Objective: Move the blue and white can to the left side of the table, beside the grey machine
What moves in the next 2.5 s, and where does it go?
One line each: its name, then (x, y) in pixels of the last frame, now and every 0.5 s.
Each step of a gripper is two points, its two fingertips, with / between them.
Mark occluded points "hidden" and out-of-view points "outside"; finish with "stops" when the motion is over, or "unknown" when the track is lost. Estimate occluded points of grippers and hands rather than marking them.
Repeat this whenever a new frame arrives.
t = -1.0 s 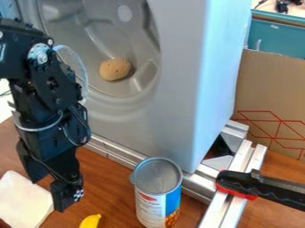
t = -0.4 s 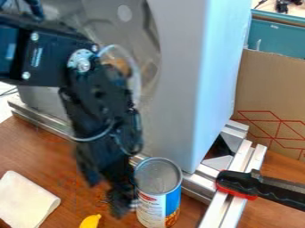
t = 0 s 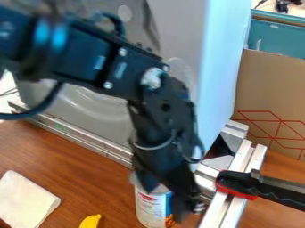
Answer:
blue and white can: (158, 193) (158, 193) (154, 190) (134, 179) (75, 163) (62, 156)
black robot gripper: (149, 193)/(179, 223) (188, 199)/(224, 226) (186, 198)/(221, 221) (154, 189)/(186, 205) (81, 174)/(112, 186) (60, 169)/(90, 181)

